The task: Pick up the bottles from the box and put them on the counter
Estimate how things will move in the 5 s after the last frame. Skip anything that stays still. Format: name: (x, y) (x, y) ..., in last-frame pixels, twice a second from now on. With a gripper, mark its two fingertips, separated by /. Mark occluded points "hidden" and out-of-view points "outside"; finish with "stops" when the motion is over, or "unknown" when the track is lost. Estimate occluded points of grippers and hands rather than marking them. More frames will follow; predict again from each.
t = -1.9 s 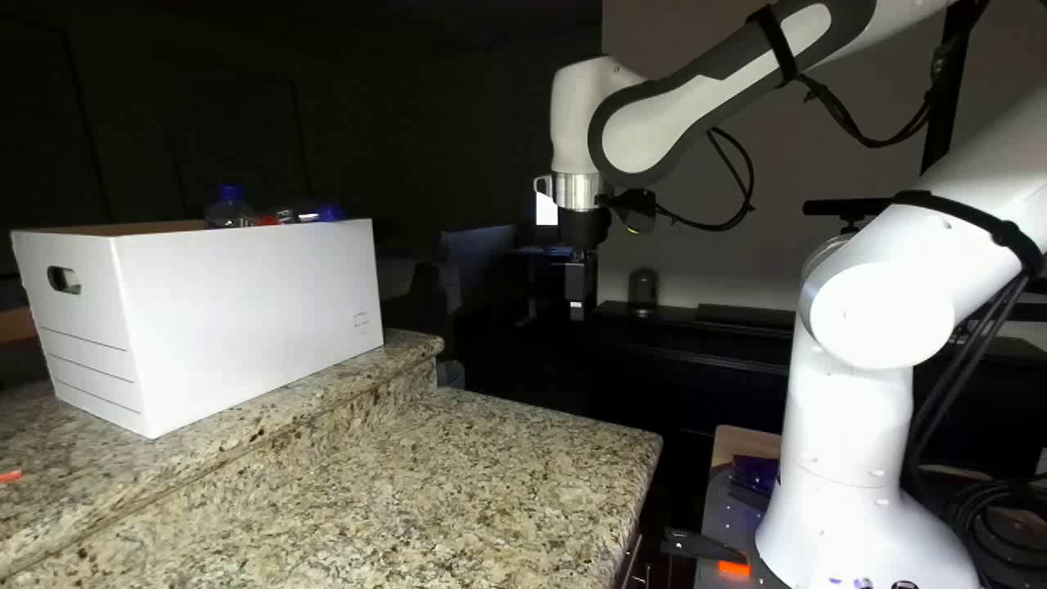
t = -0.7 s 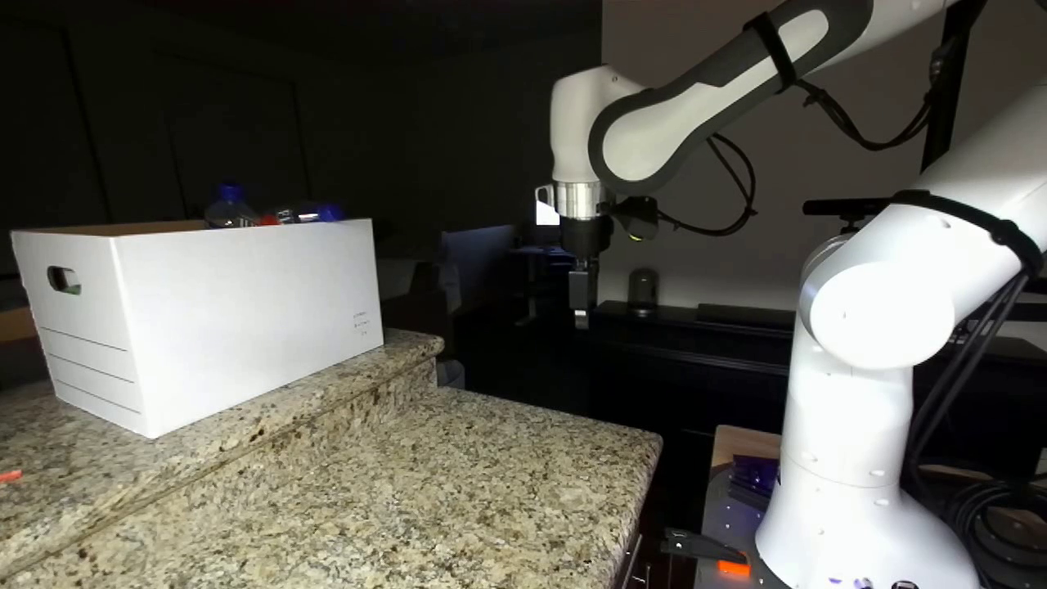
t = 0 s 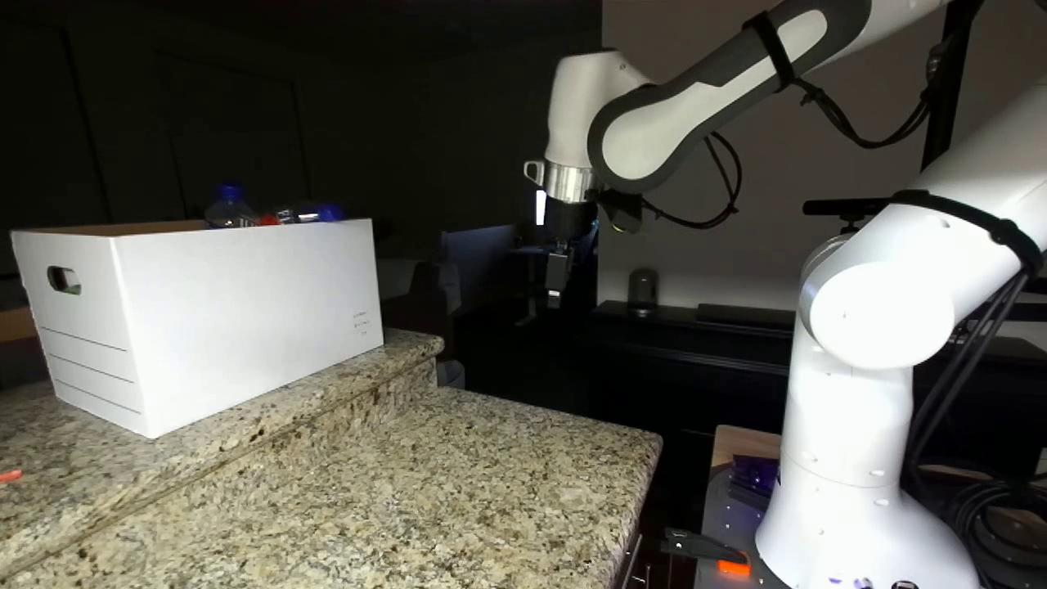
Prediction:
gripper: (563, 280)/(554, 306) (560, 278)/(551, 305) (560, 278)/(551, 305) (549, 271)/(539, 297) (494, 246)/(482, 275) (446, 190)/(428, 219) (416, 139)/(385, 151) (412, 143)/(380, 154) (366, 164)/(329, 171) (359, 171)/(321, 178) (360, 182)/(321, 189)

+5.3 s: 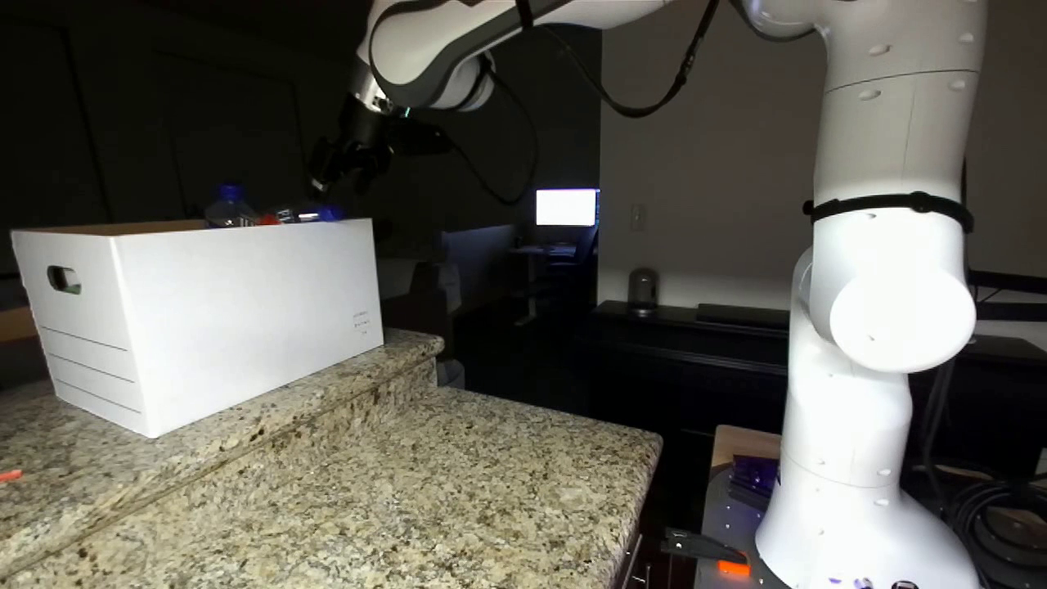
Fiji water bottle: (296, 223) (296, 223) (293, 223) (293, 223) (293, 223) (294, 214) (303, 177) (368, 171) (456, 207) (445, 289) (400, 362)
gripper: (357, 195)/(319, 202) (346, 207)/(314, 212) (332, 208)/(319, 211) (333, 209)/(319, 211) (343, 217)/(318, 222) (335, 213)/(321, 216) (337, 177)/(323, 179) (411, 134)/(400, 139) (495, 170)/(489, 178) (490, 243)/(490, 250) (433, 308)/(434, 317)

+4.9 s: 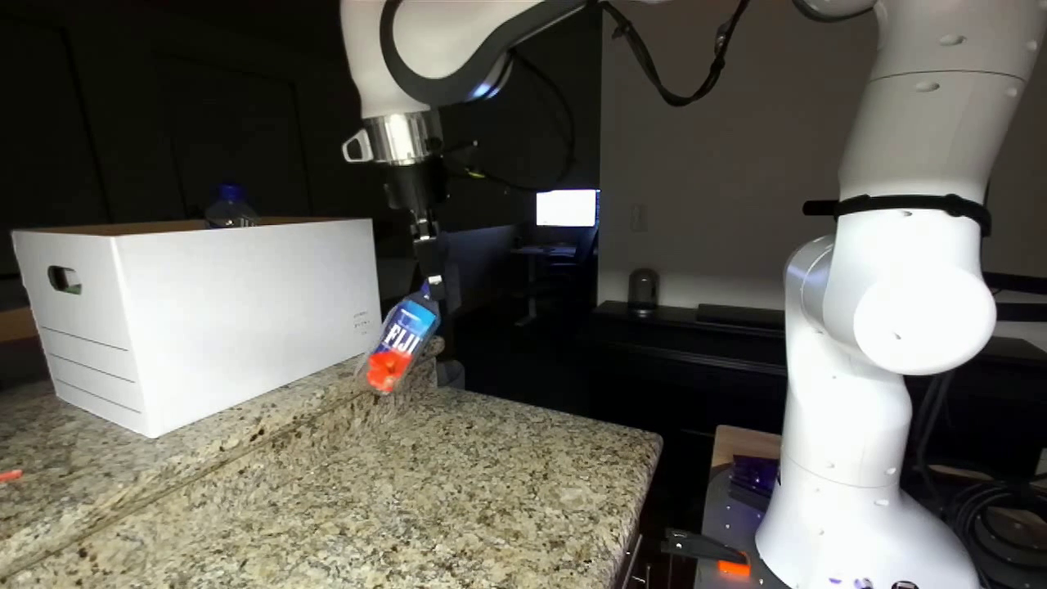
Fiji water bottle: (401, 340) (398, 418) (401, 437) stops
gripper: (439, 289)/(440, 297) (426, 359)/(431, 368) (413, 371)/(423, 380) (393, 366)/(406, 376) (397, 373)/(411, 382) (389, 371)/(414, 386) (368, 351)/(405, 376) (341, 273)/(369, 303) (328, 161)/(335, 190) (297, 125)/(276, 151) (267, 118)/(220, 133)

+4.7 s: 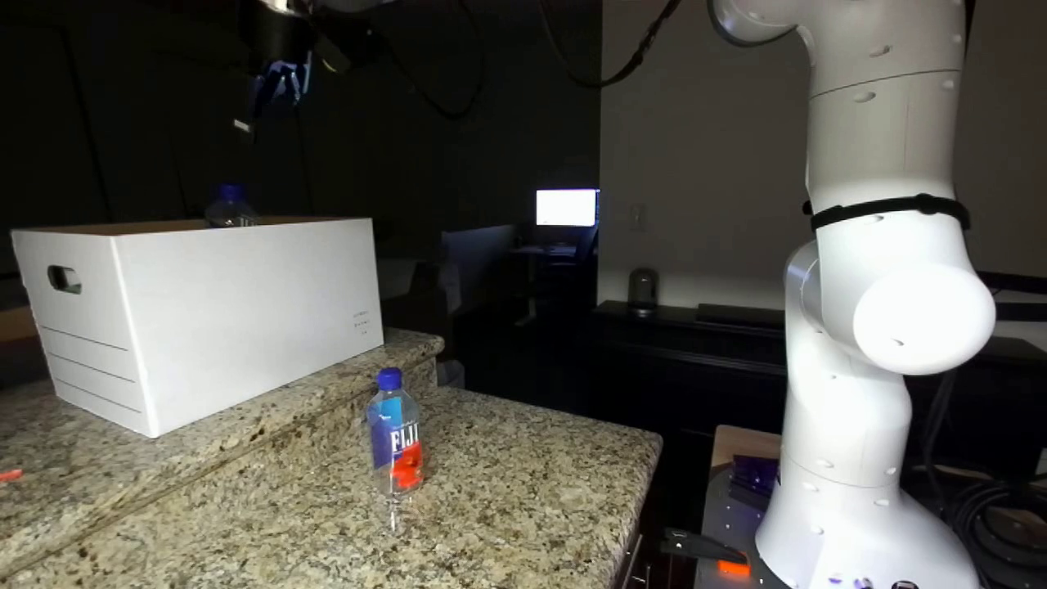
Fiji water bottle: (236, 240) (236, 240) (236, 240) (236, 240) (236, 240) (236, 240) (235, 240) (234, 240) (234, 240) (236, 223) (260, 164)
gripper: (282, 124)/(248, 145) (255, 112)/(200, 122) (250, 125)/(190, 128) (222, 142)/(156, 142) (264, 154)/(206, 163) (282, 172)/(228, 186) (274, 188)/(221, 201) (247, 192)/(219, 198) (237, 192)/(216, 196) (238, 180)/(218, 184) (257, 112)/(237, 115)

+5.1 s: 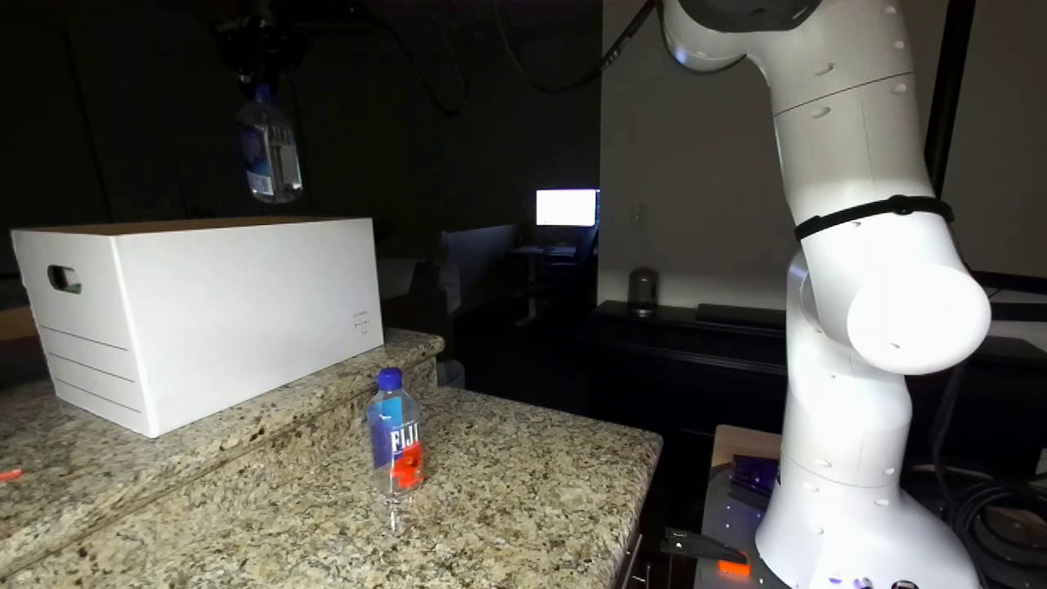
Fiji water bottle: (268, 146) (334, 115) (388, 168) (419, 249) (440, 328) (441, 358) (436, 370) (442, 378) stops
gripper: (268, 92)/(248, 94) (329, 56)/(312, 58) (385, 112)/(372, 117) (411, 197)/(399, 202) (437, 282)/(428, 286) (444, 314)/(436, 319) (435, 318)/(427, 324) (444, 329)/(436, 336) stops

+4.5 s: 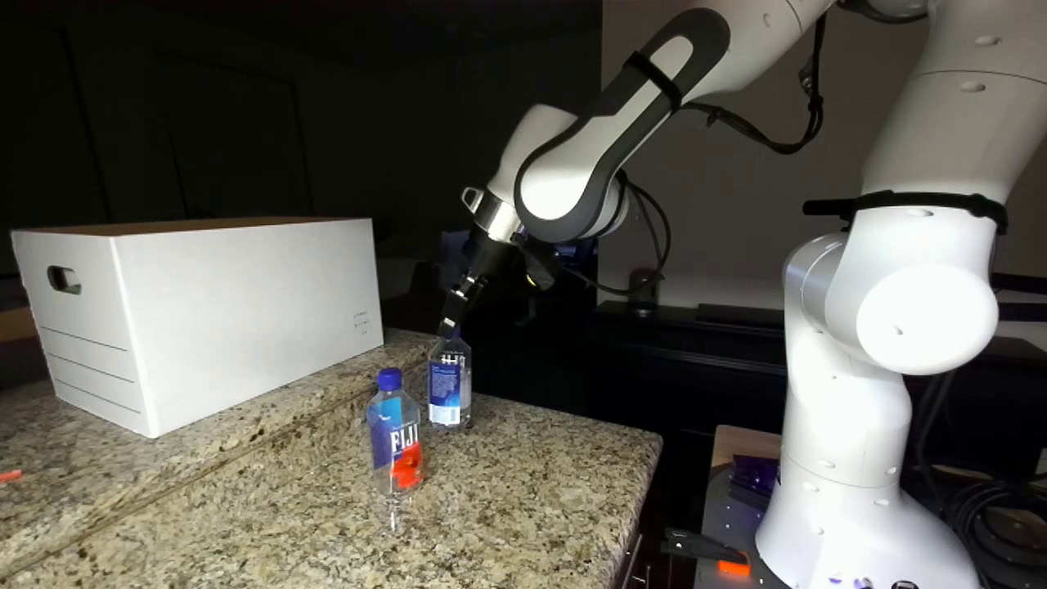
Fiji water bottle: (450, 378) (450, 379) (450, 379) (450, 380) (452, 389) (447, 394) (448, 393) (449, 393) (446, 399) (439, 402) (435, 402)
gripper: (450, 329)/(443, 337) (450, 329)/(443, 337) (450, 330)/(443, 337) (452, 332)/(444, 339) (452, 340)/(445, 347) (447, 343)/(440, 350) (449, 342)/(442, 349) (450, 342)/(442, 349) (449, 354)/(441, 361) (445, 345)/(435, 354) (461, 313)/(439, 326)

